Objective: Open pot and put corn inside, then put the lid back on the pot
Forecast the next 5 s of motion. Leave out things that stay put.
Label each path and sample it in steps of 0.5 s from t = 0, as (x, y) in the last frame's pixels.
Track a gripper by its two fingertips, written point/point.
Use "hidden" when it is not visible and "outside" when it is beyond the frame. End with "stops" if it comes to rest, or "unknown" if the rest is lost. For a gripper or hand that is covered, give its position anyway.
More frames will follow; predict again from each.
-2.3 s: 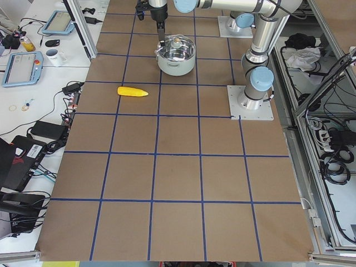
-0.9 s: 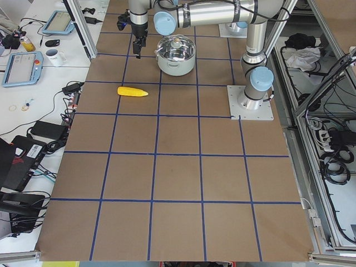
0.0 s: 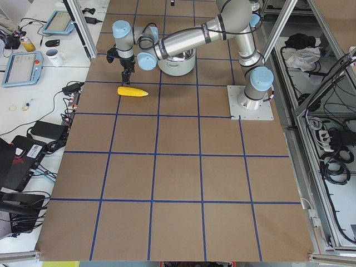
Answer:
yellow corn cob: (132, 92) (132, 92) (132, 92) (132, 90) (132, 87) (136, 75) (142, 64) (151, 56) (160, 47) (167, 42) (171, 43)
glass pot lid: (176, 47) (176, 47) (176, 47) (176, 47) (176, 46) (176, 39) (176, 36) hidden hidden hidden hidden
robot's left gripper: (129, 84)/(133, 73) (128, 91)/(132, 80) (129, 96)/(132, 85) (130, 97)/(133, 89) (131, 92)/(133, 87) (134, 79)/(135, 75) (139, 70)/(141, 66) (147, 61)/(148, 57) (158, 54)/(158, 50) (167, 44)/(167, 41) (172, 50)/(172, 47)
robot's right gripper: (172, 9)/(174, 1) (172, 33)/(174, 25) (173, 42)/(175, 34) (174, 46)/(176, 37) (175, 46)/(177, 40) (175, 45)/(176, 41) (174, 39)/(175, 34) (171, 11)/(172, 7) outside stops

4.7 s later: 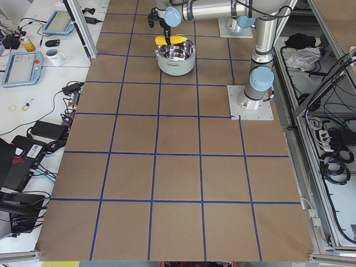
yellow corn cob: (170, 40) (172, 46) (174, 51) (176, 57) stops
glass pot lid: hidden hidden hidden hidden hidden hidden (176, 24) (176, 34) (175, 43) stops
robot's left gripper: (170, 46)/(170, 42) (174, 53)/(174, 50) (175, 54)/(175, 51) (175, 55)/(175, 46) (169, 49)/(170, 39) (154, 50)/(156, 40) (154, 47)/(156, 37) (154, 47)/(156, 36) (156, 44)/(158, 34) stops
robot's right gripper: outside outside outside outside outside (176, 0)/outside (174, 25)/(175, 20) (173, 36)/(174, 32) (175, 41)/(175, 36) (175, 44)/(175, 39) (175, 44)/(175, 40)

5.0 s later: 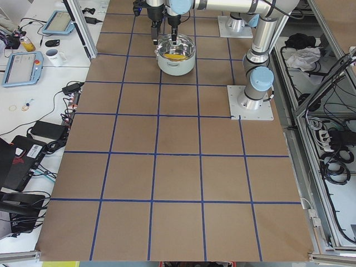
robot's right gripper: (175, 44)/(175, 40) (175, 44)/(176, 40) (177, 46)/(177, 41) (176, 45)/(176, 40) (176, 46)/(177, 41) (175, 45)/(175, 40) (174, 45)/(175, 40) (174, 45)/(175, 40) (171, 40)/(173, 32) (169, 7)/(171, 0) outside

